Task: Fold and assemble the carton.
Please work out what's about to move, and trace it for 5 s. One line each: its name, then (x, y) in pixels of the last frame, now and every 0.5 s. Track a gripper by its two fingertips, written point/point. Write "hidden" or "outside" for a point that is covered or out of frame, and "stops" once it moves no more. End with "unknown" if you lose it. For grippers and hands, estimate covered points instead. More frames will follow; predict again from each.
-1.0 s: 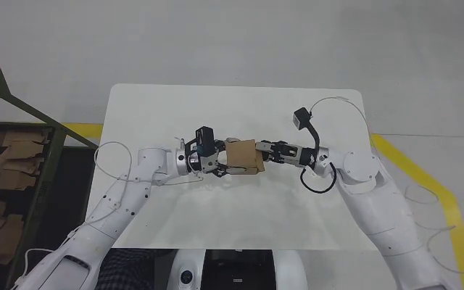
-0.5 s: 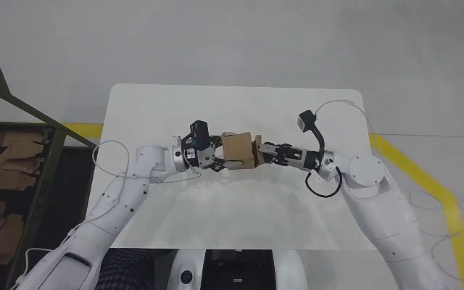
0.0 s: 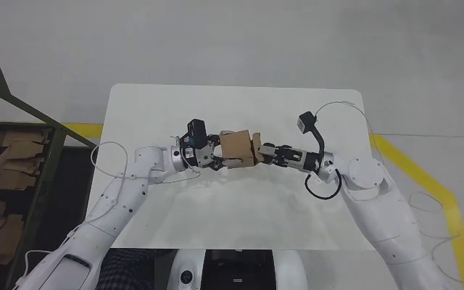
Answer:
robot's left gripper: (235, 133)/(241, 163) (237, 134)/(243, 164) (238, 136)/(244, 167) (240, 137)/(246, 167) (238, 135)/(243, 161) (236, 134)/(242, 156) (237, 133)/(242, 156) (236, 134)/(242, 157) (237, 135)/(242, 158) (234, 137)/(240, 158) (231, 146)/(237, 167)
robot's right gripper: (258, 148)/(259, 151) (255, 149)/(256, 150) (256, 146)/(257, 147) (255, 145)/(255, 145) (258, 142)/(259, 146) (260, 147)/(260, 149) (256, 149)/(256, 150) (261, 146)/(261, 147) (257, 147)/(257, 148) (268, 141)/(268, 141) (266, 145)/(266, 145)

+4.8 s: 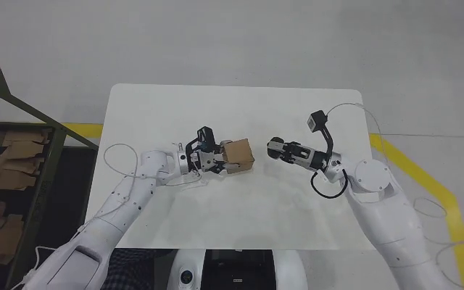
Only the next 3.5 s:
robot's left gripper: (233, 145)/(239, 164) (224, 138)/(233, 173) (205, 120)/(220, 155) (154, 96)/(178, 117) (122, 96)/(147, 108) (110, 97)/(135, 107) stops
robot's right gripper: (267, 144)/(267, 144) (265, 145)/(265, 145) (284, 119)/(283, 119) (336, 81)/(335, 85) (377, 70)/(381, 83) (378, 74)/(392, 89) stops

